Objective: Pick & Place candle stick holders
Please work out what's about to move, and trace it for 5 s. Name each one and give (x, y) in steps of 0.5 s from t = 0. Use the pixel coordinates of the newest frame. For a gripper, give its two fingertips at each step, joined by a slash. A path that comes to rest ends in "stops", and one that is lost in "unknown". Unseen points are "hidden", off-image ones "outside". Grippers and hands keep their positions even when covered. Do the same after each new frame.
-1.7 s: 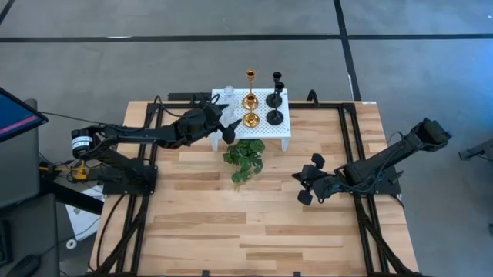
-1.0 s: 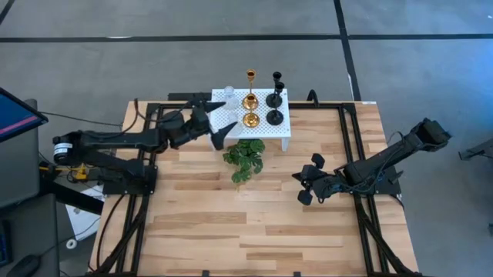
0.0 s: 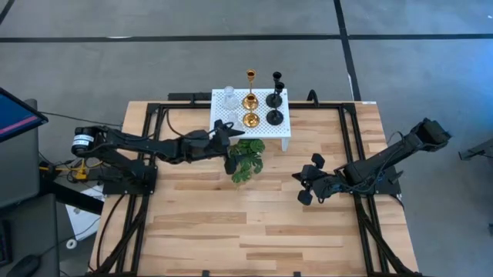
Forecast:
robot's left gripper: (245, 133)/(251, 153) (239, 122)/(249, 140) (236, 117)/(247, 133) (236, 116)/(247, 132) (239, 138)/(247, 159) (214, 152)/(221, 173) stops

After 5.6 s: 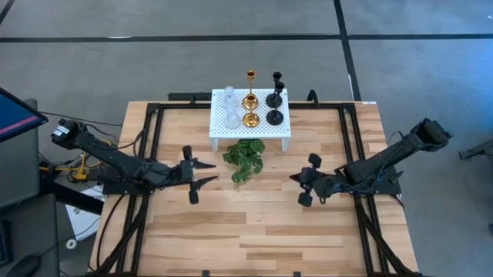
robot's left gripper: (216, 166)/(218, 176) (217, 175)/(217, 175) (202, 184)/(202, 185) (195, 173)/(195, 173) (194, 175)/(194, 175) (196, 172)/(196, 173) (196, 179)/(196, 179) (196, 182)/(196, 182) (198, 183)/(197, 183) (196, 179)/(196, 180) (196, 179)/(196, 179)
robot's right gripper: (290, 177)/(290, 177) (288, 181)/(288, 181) (299, 175)/(299, 175) (305, 167)/(305, 167) stops

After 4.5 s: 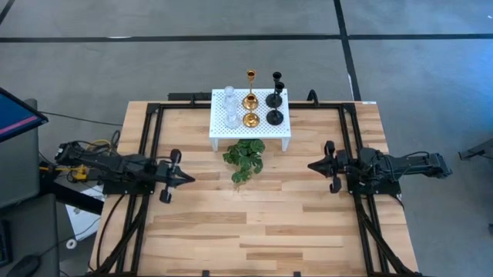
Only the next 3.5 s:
robot's left gripper: (196, 179)/(196, 180) (196, 179)/(196, 179) (196, 179)/(196, 179) (195, 186)/(194, 186) (194, 187)/(194, 188) (193, 190)/(193, 190) stops

